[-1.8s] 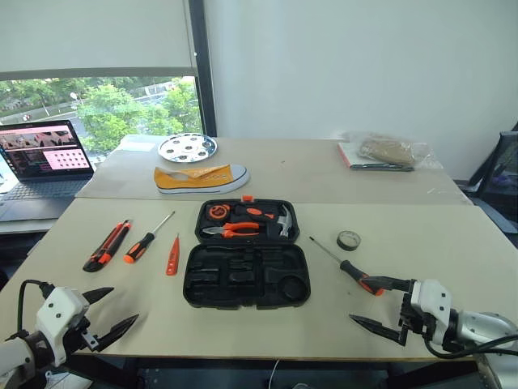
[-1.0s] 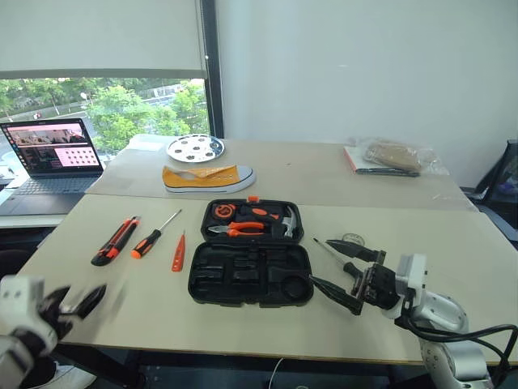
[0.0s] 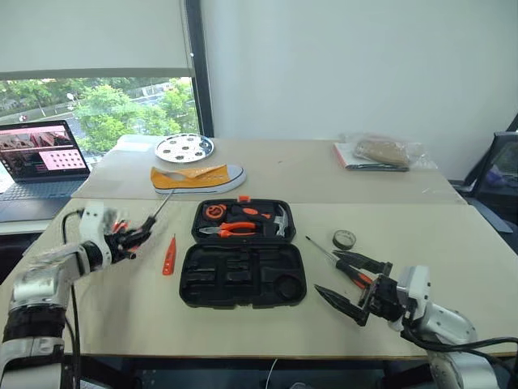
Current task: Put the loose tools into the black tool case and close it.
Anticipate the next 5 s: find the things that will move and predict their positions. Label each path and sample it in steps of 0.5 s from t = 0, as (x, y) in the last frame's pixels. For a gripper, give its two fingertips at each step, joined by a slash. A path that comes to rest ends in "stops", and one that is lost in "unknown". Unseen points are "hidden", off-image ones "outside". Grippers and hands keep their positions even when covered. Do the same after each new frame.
black and orange screwdriver: (146, 226) (232, 247) (230, 250) (229, 252) (229, 252) (230, 252) (227, 255) (227, 255) (230, 255) (231, 255) (223, 254)
black and orange screwdriver: (349, 270) (349, 269) (350, 270) (352, 270) (353, 271) (355, 271) (352, 272) (351, 272) (355, 273) (372, 278) (274, 260)
black tape roll: (344, 240) (345, 240) (346, 240) (348, 240) (350, 241) (350, 241) (348, 242) (347, 242) (351, 242) (355, 243) (345, 240)
left gripper: (146, 228)/(151, 233) (217, 246)/(217, 254) (219, 248)/(218, 256) (221, 250)/(219, 258) (225, 237)/(224, 245) (226, 250)/(225, 257) (202, 243)/(207, 256) (172, 253)/(183, 276) (160, 271)/(174, 305) (168, 267)/(182, 301) (164, 266)/(181, 297)
right gripper: (333, 251)/(314, 284) (351, 257)/(333, 291) (351, 256)/(332, 290) (350, 256)/(331, 288) (349, 255)/(329, 288) (346, 254)/(326, 286) (375, 271)/(352, 300) (389, 273)/(366, 300) (372, 265)/(357, 285) (373, 276)/(367, 285) (273, 254)/(272, 268)

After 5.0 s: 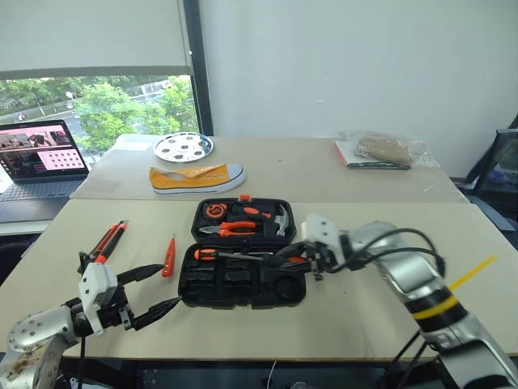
black and orange screwdriver: (274, 260) (264, 259) (259, 259) (259, 261) (258, 262) (256, 263) (258, 263) (261, 263) (263, 263) stops
orange and black utility knife: (103, 247) (101, 248) (99, 249) (98, 250) (96, 250) (93, 252) (96, 250) (101, 248) (104, 246) (106, 245) (109, 244)
left gripper: (164, 266)/(181, 297) (162, 273)/(181, 304) (159, 274)/(179, 305) (158, 271)/(179, 300) (158, 265)/(179, 294) (157, 265)/(178, 293) (101, 286)/(131, 300) (30, 312)/(72, 310) (47, 308)/(83, 301) (100, 284)/(126, 279) (154, 259)/(170, 258)
right gripper: (273, 254)/(272, 268) (264, 254)/(265, 267) (260, 254)/(261, 267) (260, 243)/(262, 267) (256, 250)/(256, 260) (248, 257)/(248, 262) (275, 251)/(271, 267) (310, 243)/(301, 273) (321, 238)/(309, 271) (321, 232)/(308, 266) (321, 226)/(307, 261)

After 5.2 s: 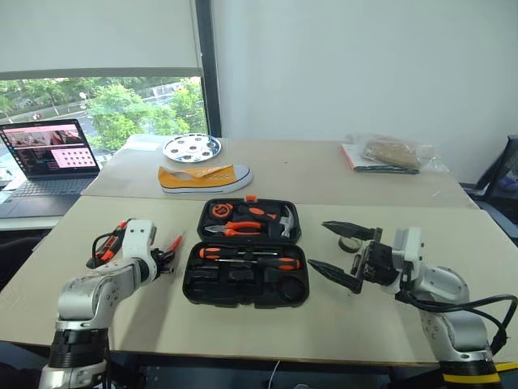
orange voltage tester pen: (170, 253) (167, 249) (210, 254) (220, 268) (220, 268) (214, 269) (217, 270) (219, 270) stops
left gripper: (163, 254)/(176, 254) (164, 248)/(174, 250) (205, 250)/(206, 259) (216, 260)/(214, 272) (218, 262)/(216, 274) (215, 261)/(211, 276) (223, 245)/(221, 269) (227, 257)/(225, 263) (225, 260)/(224, 266) stops
right gripper: (321, 224)/(308, 260) (324, 228)/(310, 265) (325, 236)/(311, 274) (326, 239)/(311, 277) (327, 237)/(311, 274) (326, 237)/(311, 273) (325, 237)/(311, 275) (325, 239)/(310, 276) (325, 238)/(310, 274) (322, 240)/(307, 275) (319, 239)/(304, 274)

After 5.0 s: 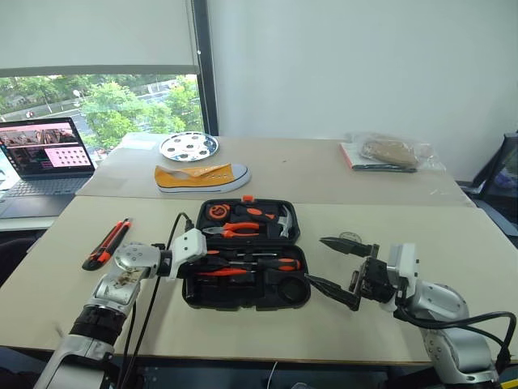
orange and black utility knife: (107, 245) (107, 245) (108, 245) (101, 248) (113, 241) (107, 244) (116, 247) (174, 255) (226, 278) (231, 285) (233, 289)
left gripper: (228, 261)/(227, 267) (233, 260)/(230, 267) (233, 265)/(227, 272) (185, 252)/(197, 266) (44, 301)/(87, 298) (83, 267)/(110, 264) (118, 250)/(135, 249) (172, 253)/(181, 265) (219, 271)/(224, 293) (226, 276)/(226, 298) (240, 279)/(232, 304)
right gripper: (319, 239)/(304, 274) (319, 238)/(303, 273) (321, 241)/(304, 274) (325, 242)/(311, 279) (322, 250)/(308, 289) (315, 244)/(301, 281) (313, 240)/(298, 277) (322, 242)/(309, 280) (333, 250)/(321, 289) stops

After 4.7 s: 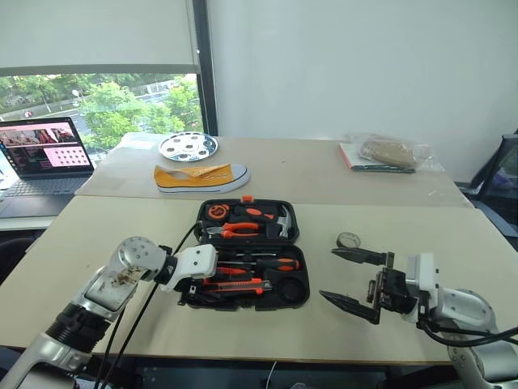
orange and black utility knife: (231, 288) (234, 291) (233, 292) (233, 293) (237, 294) (238, 296) (234, 298) (231, 298) (231, 299) (230, 299) (234, 297)
black tape roll: (349, 241) (351, 243) (351, 242) (351, 242) (353, 244) (354, 245) (350, 243) (346, 241) (341, 241) (311, 256) (298, 289)
left gripper: (228, 278)/(226, 300) (247, 279)/(236, 306) (240, 270)/(236, 292) (233, 272)/(233, 282) (238, 281)/(237, 286) (223, 276)/(225, 291) (190, 257)/(197, 287) (185, 244)/(195, 279) (192, 248)/(202, 285) (196, 261)/(201, 299) (193, 268)/(197, 306)
right gripper: (331, 250)/(319, 291) (330, 249)/(318, 288) (330, 249)/(318, 287) (328, 250)/(315, 288) (327, 249)/(313, 286) (350, 259)/(334, 293) (378, 258)/(361, 287) (360, 235)/(349, 258) (339, 242)/(334, 252) (311, 258)/(306, 269) (299, 290)/(294, 304)

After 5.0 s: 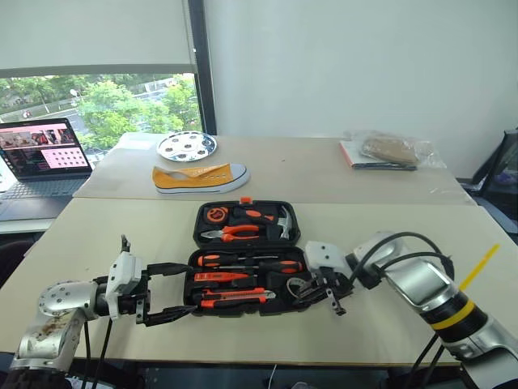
black and orange screwdriver: (227, 260) (227, 260) (226, 260) (226, 264) (226, 272) (226, 276) (226, 276) (226, 276) (229, 270) (231, 265) hidden
black and orange screwdriver: (270, 267) (268, 267) (267, 267) (267, 272) (268, 283) (267, 289) (268, 289) (268, 288) (270, 281) (273, 276) hidden
orange voltage tester pen: (221, 277) (220, 277) (219, 277) (218, 282) (217, 291) (215, 295) (215, 295) (216, 295) (220, 289) (223, 284) hidden
orange and black utility knife: (234, 297) (233, 298) (232, 298) (231, 304) (229, 315) (226, 320) (226, 321) (227, 319) (231, 312) (234, 306) hidden
black tape roll: (298, 289) (296, 290) (293, 291) (293, 299) (294, 313) (293, 321) (293, 322) (294, 320) (296, 312) (299, 305) hidden
black tool case: (248, 260) (247, 260) (246, 260) (246, 265) (246, 274) (244, 280) (244, 280) (245, 278) (248, 266) (253, 267) (257, 297)
left gripper: (193, 268)/(197, 306) (182, 256)/(188, 280) (170, 245)/(178, 253) (187, 254)/(191, 257) (181, 260)/(186, 265) (176, 249)/(183, 254) (198, 244)/(201, 248) (201, 246)/(202, 250) (194, 238)/(197, 243) (185, 246)/(190, 254) (174, 279)/(180, 299)
right gripper: (299, 290)/(294, 304) (305, 270)/(302, 279) (311, 250)/(309, 255) (302, 249)/(299, 253) (306, 257)/(303, 264) (314, 248)/(304, 259) (300, 242)/(293, 249) (296, 244)/(294, 249) (304, 237)/(303, 242) (315, 243)/(314, 255) (325, 272)/(325, 302)

